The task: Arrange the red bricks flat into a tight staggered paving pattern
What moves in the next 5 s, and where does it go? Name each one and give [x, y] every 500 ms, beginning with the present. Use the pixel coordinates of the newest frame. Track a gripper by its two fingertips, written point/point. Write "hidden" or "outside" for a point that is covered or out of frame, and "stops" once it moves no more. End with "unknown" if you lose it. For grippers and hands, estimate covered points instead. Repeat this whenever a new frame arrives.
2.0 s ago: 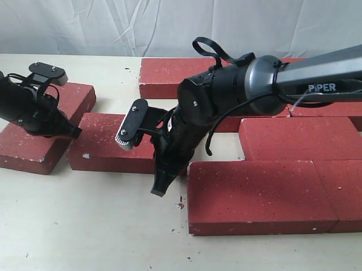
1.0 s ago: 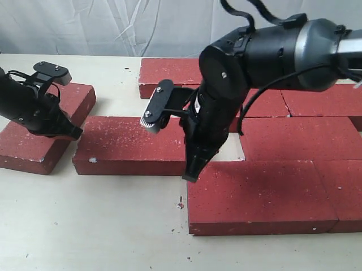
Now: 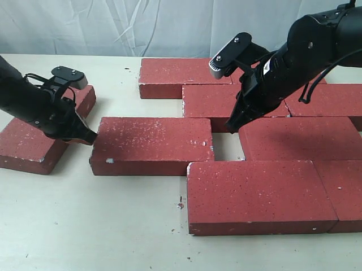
red brick: [153, 145] [154, 145] [155, 145] [165, 145] [172, 145] [175, 145] [188, 145] stops
robot's left gripper: [93, 142]/[94, 142] [90, 134]/[90, 134] [94, 146]/[94, 146] [110, 147]/[111, 147] [114, 146]/[114, 146] [118, 146]/[118, 146] [131, 145]/[132, 145] [132, 147]/[132, 147] [114, 136]/[114, 136] [44, 40]/[44, 40] outside
robot's right gripper: [238, 113]/[238, 113] [238, 113]/[238, 113] [238, 113]/[238, 113] [238, 113]/[238, 113] [238, 112]/[238, 112] [237, 111]/[238, 111] [237, 111]/[237, 111] [237, 111]/[237, 111] [237, 111]/[237, 111] [231, 106]/[231, 105] [229, 104]/[229, 104]

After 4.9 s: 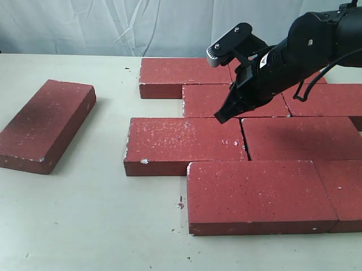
red brick: [46, 125] [46, 125] [57, 131] [68, 136] [68, 136] [68, 136] [67, 129] [66, 123] [66, 117] stops
robot's left gripper: outside [19, 92]/[19, 92] [81, 94]/[81, 94] [36, 49]/[36, 50] [59, 125]/[59, 125] [60, 184]/[60, 184] [33, 172]/[33, 172] [27, 142]/[27, 142] [7, 104]/[8, 104] outside outside
robot's right gripper: [230, 104]/[230, 104] [228, 103]/[228, 103] [228, 103]/[228, 103] [227, 100]/[227, 100] [227, 100]/[227, 100] [227, 102]/[227, 102] [227, 102]/[227, 102] [227, 102]/[227, 102] [219, 96]/[219, 96] [163, 86]/[163, 86] [137, 94]/[138, 94]

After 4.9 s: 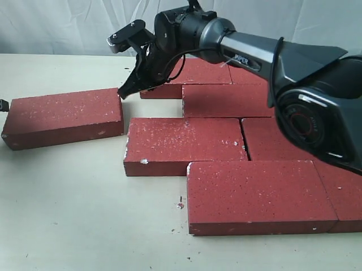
red brick: [66, 117] [67, 117] [73, 113] [77, 111] [77, 108] [81, 105] stops
robot's left gripper: outside [7, 124]/[7, 124] [24, 114]/[24, 114] [31, 109]/[31, 109] [25, 109]/[25, 109] [34, 100]/[34, 100] [37, 105]/[37, 105] [32, 102]/[33, 102] [38, 101]/[39, 101] [21, 103]/[22, 103] [64, 46]/[65, 46]
robot's right gripper: [141, 89]/[141, 89] [123, 106]/[123, 106] [126, 107]/[127, 107] [133, 106]/[133, 106] [130, 103]/[130, 103] [137, 99]/[137, 99] [140, 101]/[140, 101] [132, 102]/[132, 102] [149, 86]/[149, 86] [148, 86]/[148, 86] [189, 88]/[189, 87]

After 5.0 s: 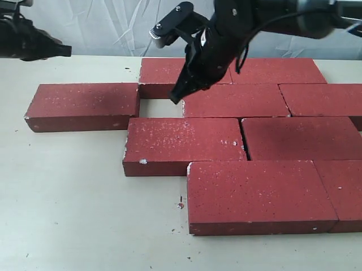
red brick: [84, 106] [84, 106] [84, 106] [84, 106] [83, 107] [83, 107] [83, 107] [83, 107] [83, 107] [83, 107] [100, 107]
robot's left gripper: [64, 46]/[65, 46] [114, 45]/[114, 45] [122, 61]/[122, 61] [130, 77]/[130, 77] [132, 82]/[133, 82] [122, 65]/[122, 65] [37, 50]/[37, 50] outside outside [27, 97]/[28, 97] [44, 102]/[45, 102]
robot's right gripper: [189, 88]/[189, 87] [208, 98]/[208, 98] [206, 97]/[206, 97] [204, 94]/[204, 94] [204, 94]/[204, 93] [203, 92]/[203, 92] [203, 92]/[203, 92] [206, 97]/[206, 97] [206, 101]/[206, 101] [203, 97]/[203, 97] [203, 96]/[203, 96]

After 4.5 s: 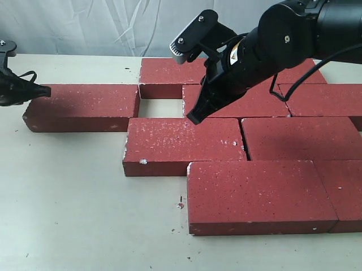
red brick: [83, 107] [100, 107] [116, 107] [126, 107] [131, 107] stops
robot's left gripper: [27, 97]/[28, 97] [44, 102]/[45, 102] [64, 103]/[64, 103] [80, 105]/[80, 105] [86, 106]/[86, 106] [85, 107]/[85, 107] [72, 106]/[72, 106] [61, 109]/[61, 109] [121, 152]/[121, 152] [130, 151]/[130, 151] [125, 145]/[125, 145]
robot's right gripper: [203, 97]/[203, 97] [203, 96]/[203, 96] [203, 96]/[203, 96] [203, 96]/[203, 95] [202, 95]/[202, 95] [202, 95]/[202, 95] [202, 95]/[202, 94] [216, 92]/[216, 92] [244, 87]/[244, 87] stops

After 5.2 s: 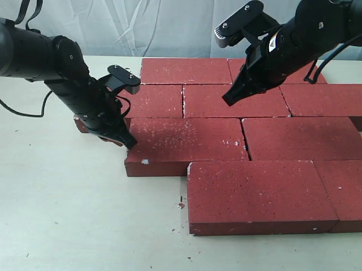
robot's left gripper: [125, 144]/[126, 144] [120, 140]/[120, 140] [122, 122]/[122, 122] [121, 123]/[121, 123] [126, 119]/[126, 119] [124, 33]/[124, 33] [79, 26]/[79, 26] [63, 65]/[63, 65] [62, 50]/[62, 50] outside outside
robot's right gripper: [242, 86]/[243, 86] [235, 87]/[235, 87] [248, 87]/[248, 87] [347, 64]/[347, 64] outside outside outside stops

